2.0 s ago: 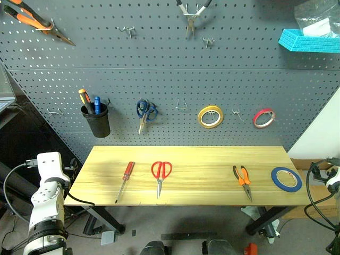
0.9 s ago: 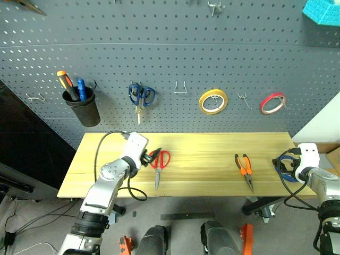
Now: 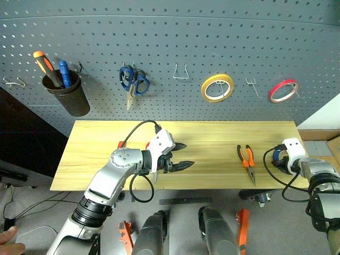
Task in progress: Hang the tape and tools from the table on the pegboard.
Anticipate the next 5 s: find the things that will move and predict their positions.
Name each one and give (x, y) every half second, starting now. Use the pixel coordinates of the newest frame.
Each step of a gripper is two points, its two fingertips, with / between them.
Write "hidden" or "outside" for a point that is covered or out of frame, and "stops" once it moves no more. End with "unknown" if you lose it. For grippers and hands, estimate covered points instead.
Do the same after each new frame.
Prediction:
blue tape roll: (287, 159) (286, 158) (273, 118) (258, 94) (249, 90) (242, 89) (242, 89) (242, 91) stops
orange and black pliers: (248, 163) (249, 164) (245, 161) (247, 161) (245, 161) (244, 160) (245, 160) (239, 155) (207, 121) (174, 48) (170, 39)
left gripper: (187, 146)/(195, 162) (187, 143)/(195, 160) (190, 135)/(199, 151) (193, 129)/(202, 146) (194, 126)/(203, 143) (191, 126)/(200, 144) (188, 128)/(197, 144) (180, 127)/(189, 142) (153, 118)/(167, 131) (139, 104)/(155, 115) (141, 99)/(158, 110)
right gripper: (277, 164)/(291, 166) (278, 167)/(285, 168) (263, 132)/(268, 134) (251, 109)/(256, 110) (246, 131)/(263, 139) (237, 149)/(264, 159) (241, 161)/(255, 162) (236, 155)/(244, 155) (205, 124)/(213, 122) (171, 55)/(181, 54) (167, 51)/(180, 48)

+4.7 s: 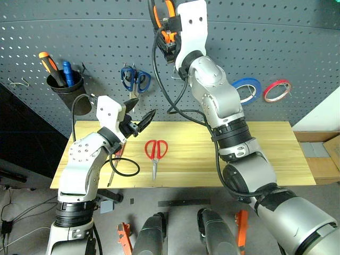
orange and black pliers: (167, 30) (172, 45) (177, 59) (179, 65) stops
red scissors: (156, 157) (156, 157) (156, 157) (155, 157) (156, 156) (158, 155) (158, 153) (158, 151) (158, 150) (158, 150) (153, 142)
left gripper: (139, 98)/(156, 109) (142, 100)/(159, 110) (145, 101)/(162, 111) (144, 125)/(161, 131) (136, 159)/(156, 159) (142, 166)/(157, 164) (147, 162)/(158, 160) (151, 159)/(160, 157) (152, 157)/(163, 155) (154, 156)/(162, 155) (149, 148)/(155, 147)
right gripper: (165, 39)/(174, 37) (169, 58)/(184, 56) (173, 78)/(194, 75) (171, 117)/(192, 109) (163, 150)/(180, 134) (163, 159)/(178, 141) (165, 161)/(179, 144) (167, 162)/(181, 145) (168, 164)/(181, 146) (169, 163)/(182, 146) (172, 153)/(187, 133)

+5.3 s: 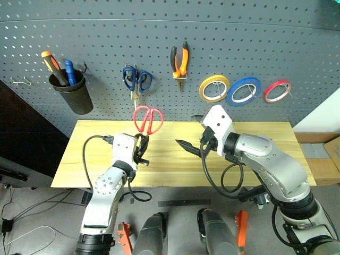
blue tape roll: (244, 91) (244, 91) (244, 91) (240, 91) (239, 90) (239, 89) (239, 89) (242, 92) (241, 93) (241, 96) (236, 102)
orange and black pliers: (180, 65) (180, 65) (180, 65) (177, 65) (175, 64) (174, 64) (174, 64) (179, 65) (179, 67) (179, 70) (177, 79)
red scissors: (146, 129) (128, 85) (136, 94) (132, 91) (130, 89) (127, 88) (128, 88) (131, 88) (131, 89) (135, 91) (136, 98)
red screwdriver: hidden (117, 160) hidden hidden (114, 161) (112, 161) (109, 146) (96, 80) (49, 31) (59, 42) (75, 69)
left gripper: (142, 135)/(147, 136) (122, 90)/(131, 94) (131, 101)/(142, 104) (123, 144)/(143, 145) (107, 156)/(128, 156) (105, 156)/(120, 155) (106, 138)/(114, 138) (90, 70)/(100, 69) (34, 8)/(48, 7) (54, 31)/(67, 31) (90, 71)/(109, 75)
right gripper: (175, 140)/(192, 117) (176, 128)/(193, 105) (175, 125)/(192, 103) (168, 147)/(184, 126) (162, 155)/(177, 135) (155, 155)/(170, 134) (144, 153)/(156, 125) (141, 134)/(154, 105) (131, 110)/(147, 82) (126, 109)/(143, 81) (158, 123)/(176, 103)

